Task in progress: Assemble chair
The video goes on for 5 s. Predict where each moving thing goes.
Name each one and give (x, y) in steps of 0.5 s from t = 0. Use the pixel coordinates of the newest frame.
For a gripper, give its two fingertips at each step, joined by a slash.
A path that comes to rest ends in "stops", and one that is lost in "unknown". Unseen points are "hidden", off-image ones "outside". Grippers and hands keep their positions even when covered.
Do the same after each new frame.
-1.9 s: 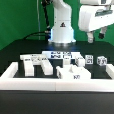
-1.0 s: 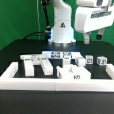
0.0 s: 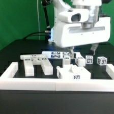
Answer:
white chair seat: (74, 73) (74, 73) (74, 73) (72, 73) (73, 74) (79, 74) (89, 74) (97, 76) stops
gripper: (75, 56)/(91, 53) (74, 70)/(89, 67) (74, 75)/(89, 71) (79, 74)/(84, 73) (82, 73)/(82, 73) (87, 73)/(88, 73) (101, 75)/(102, 75) (108, 78)/(109, 77) (101, 78)/(109, 77) (90, 69)/(108, 68) (81, 59)/(97, 57)

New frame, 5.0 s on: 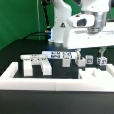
gripper: (81, 59)/(97, 57) (78, 61)/(93, 59) (74, 62)/(89, 60) (74, 62)/(89, 60) (74, 62)/(88, 60) (75, 65)/(89, 62) (79, 65)/(85, 64) (79, 65)/(85, 63) (84, 59)/(91, 57) (85, 61)/(92, 60) (86, 56)/(94, 55)

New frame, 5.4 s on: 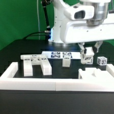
white chair leg: (87, 55) (91, 54) (94, 54) (103, 55) (105, 55) (107, 57) (109, 60) (110, 63) (110, 66) (109, 66) (109, 67)
gripper: (85, 53)/(93, 52) (86, 44)/(94, 43) (90, 45)/(98, 44) (96, 46)/(105, 45) (103, 46)/(111, 46) (105, 47)/(113, 47) (106, 50)/outside (108, 53)/outside (108, 56)/outside (108, 57)/outside (106, 57)/outside

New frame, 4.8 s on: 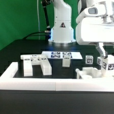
white chair seat: (96, 76) (96, 76) (96, 76) (96, 76) (96, 76) (96, 76) (96, 76) (96, 76) (99, 76) (101, 76) (101, 76)
white chair leg: (109, 67) (109, 67) (109, 67) (109, 67) (109, 67) (109, 67) (109, 67) (109, 67) (110, 67) (111, 67) (112, 67)
gripper: (106, 57)/outside (105, 58)/outside (101, 57)/outside (99, 57)/outside (103, 60)/outside (102, 61)/outside (101, 62)/outside (106, 61)/(113, 60) (106, 61)/outside (108, 61)/outside (109, 60)/outside

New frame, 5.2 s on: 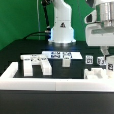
gripper: (110, 60)/outside (106, 60)/outside (103, 61)/outside (104, 62)/outside (106, 62)/outside (110, 62)/outside (109, 61)/outside (110, 61)/outside (110, 61)/outside (103, 60)/outside (103, 61)/outside

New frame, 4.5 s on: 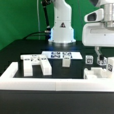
gripper: (103, 60)/outside (103, 61)/outside (102, 61)/outside (107, 61)/outside (106, 61)/outside (110, 62)/outside (113, 62)/outside (108, 61)/outside (107, 62)/outside (107, 62)/outside (110, 62)/outside

